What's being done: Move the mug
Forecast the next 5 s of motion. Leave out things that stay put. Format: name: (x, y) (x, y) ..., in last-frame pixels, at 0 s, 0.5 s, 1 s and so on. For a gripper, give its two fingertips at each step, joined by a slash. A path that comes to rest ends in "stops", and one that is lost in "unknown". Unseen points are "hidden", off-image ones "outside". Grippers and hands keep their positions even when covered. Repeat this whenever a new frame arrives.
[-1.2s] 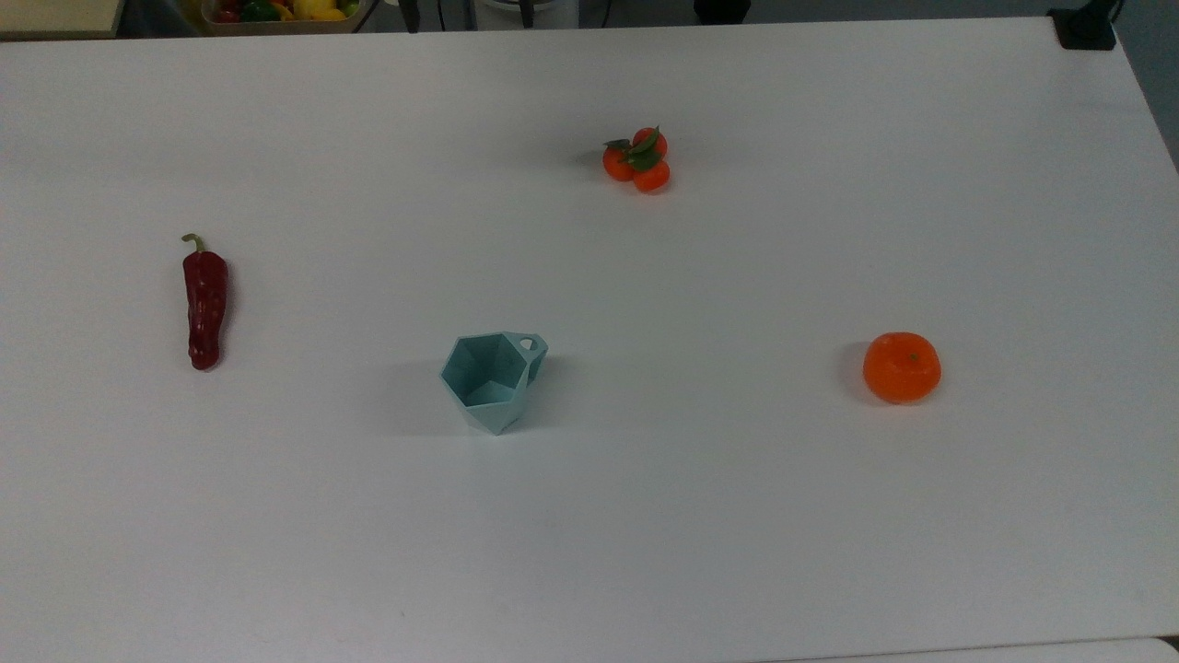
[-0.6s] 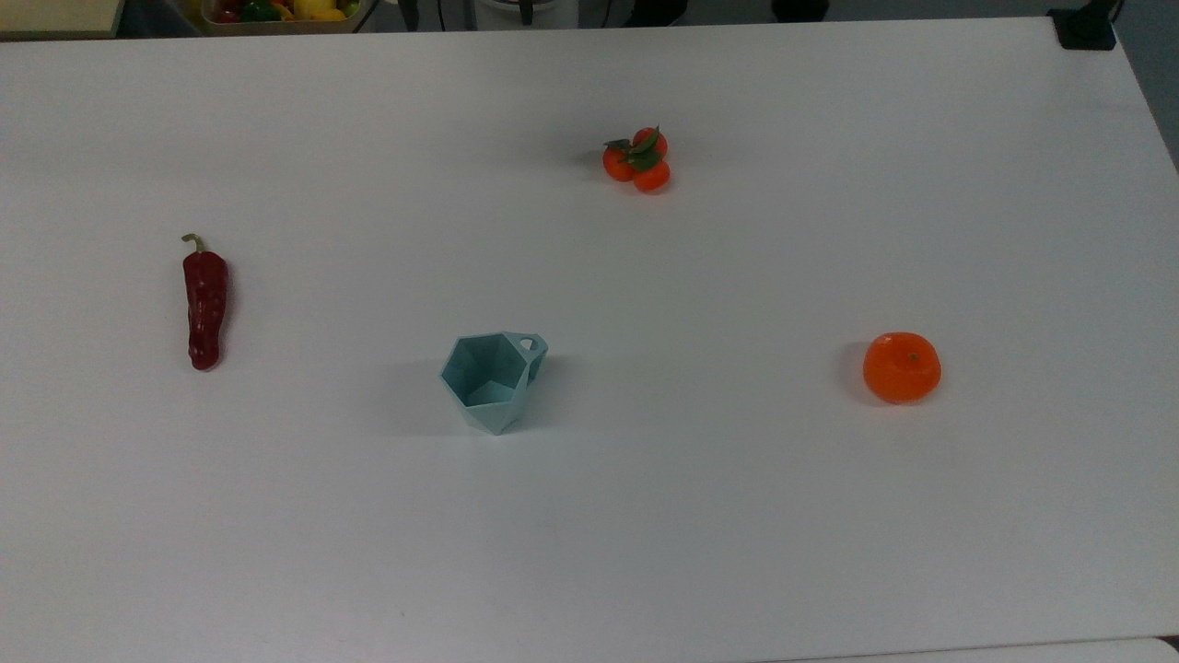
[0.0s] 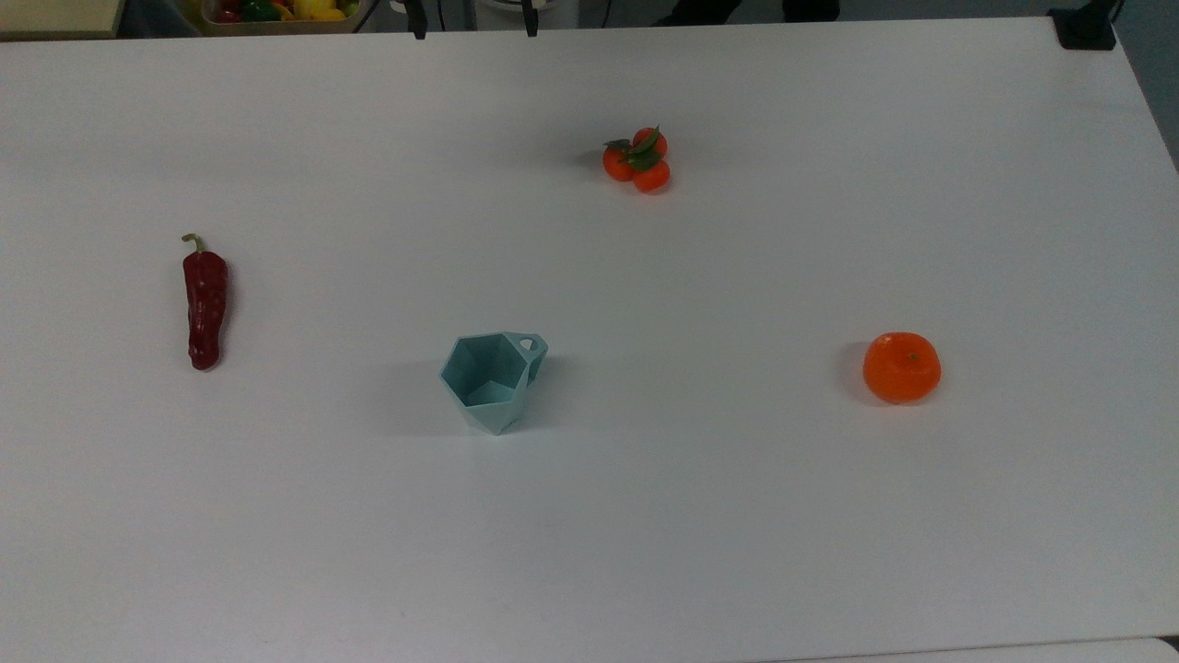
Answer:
teal hexagonal mug: (494, 379) (494, 379) (494, 379) (494, 379) (492, 379) (484, 378) (476, 378) (468, 379) (467, 378) (466, 363) (461, 307)
gripper: (427, 31)/(528, 29) (479, 89)/(561, 120) (507, 202)/(569, 248) (506, 280)/(560, 328) (499, 320)/(551, 368) (508, 350)/(540, 381) (509, 357)/(532, 378) (512, 363)/(525, 375) (512, 363)/(525, 375) (512, 356)/(526, 368) (502, 290)/(519, 300)

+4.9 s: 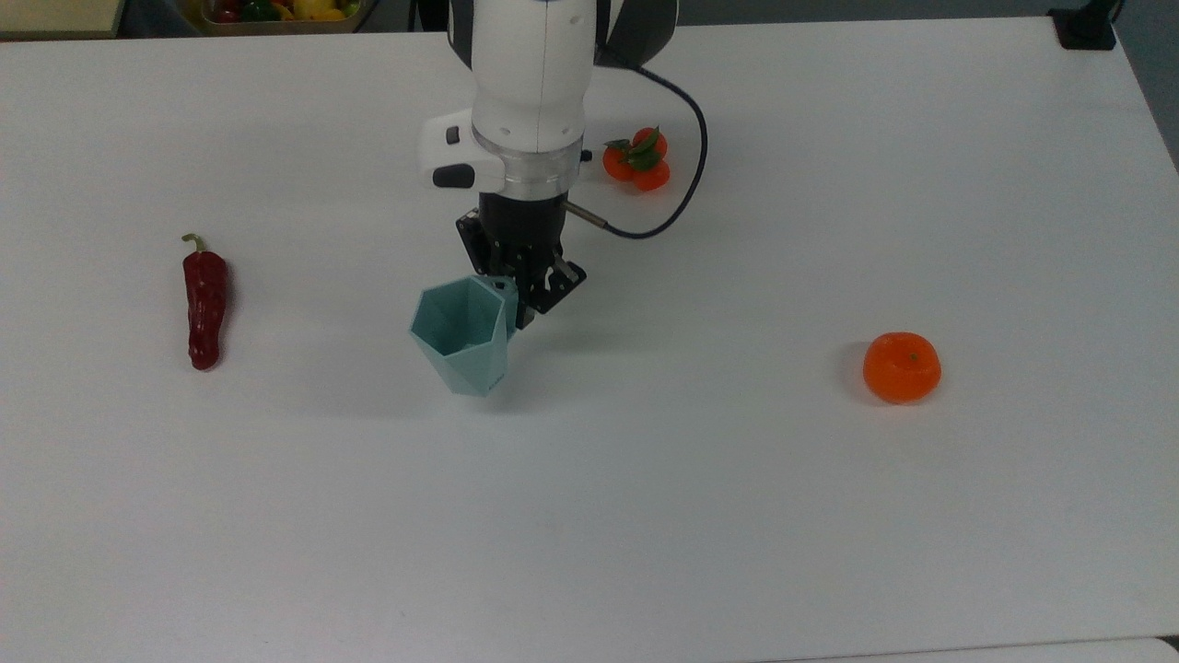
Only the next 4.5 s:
teal hexagonal mug: (464, 333) (452, 236) (435, 187) (421, 161) (423, 169) stops
gripper: (508, 320)/(524, 331) (480, 212)/(500, 219) (447, 146)/(468, 148) (416, 133)/(435, 131) (419, 143)/(438, 141) (421, 145)/(439, 143) (424, 146)/(456, 143) (408, 135)/(470, 127) (393, 58)/(477, 50) outside

